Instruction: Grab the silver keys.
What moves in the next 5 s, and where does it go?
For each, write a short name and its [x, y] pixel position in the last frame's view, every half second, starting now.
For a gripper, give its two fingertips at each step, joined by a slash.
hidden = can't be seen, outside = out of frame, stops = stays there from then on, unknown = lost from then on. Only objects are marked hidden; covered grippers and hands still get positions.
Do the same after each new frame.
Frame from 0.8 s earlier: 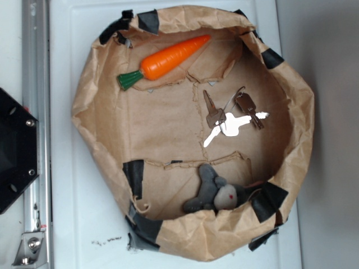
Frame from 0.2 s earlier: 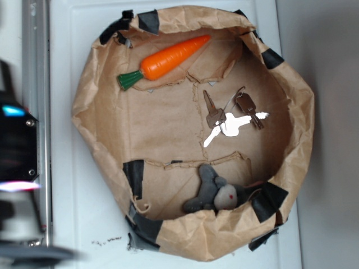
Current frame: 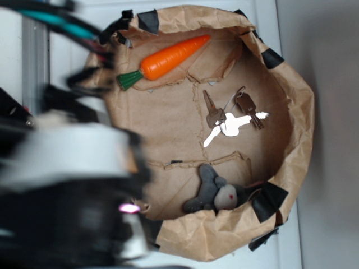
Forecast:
black robot gripper: [135, 238]/[115, 151] [201, 207]/[182, 129] [240, 183]/[221, 112] [239, 170]/[221, 104] [238, 157]/[220, 96] [239, 149]/[220, 92] [241, 144]/[221, 92] [243, 139]/[222, 91] [242, 133]/[223, 94] [235, 126]/[223, 103] [232, 125]/[223, 107]

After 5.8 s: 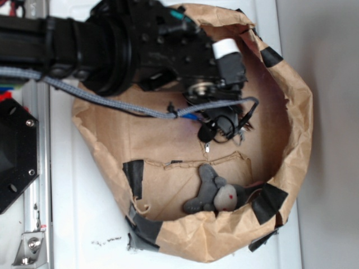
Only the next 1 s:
black robot gripper: [228, 123]/[223, 114] [215, 136]/[210, 127] [210, 141]/[206, 132]

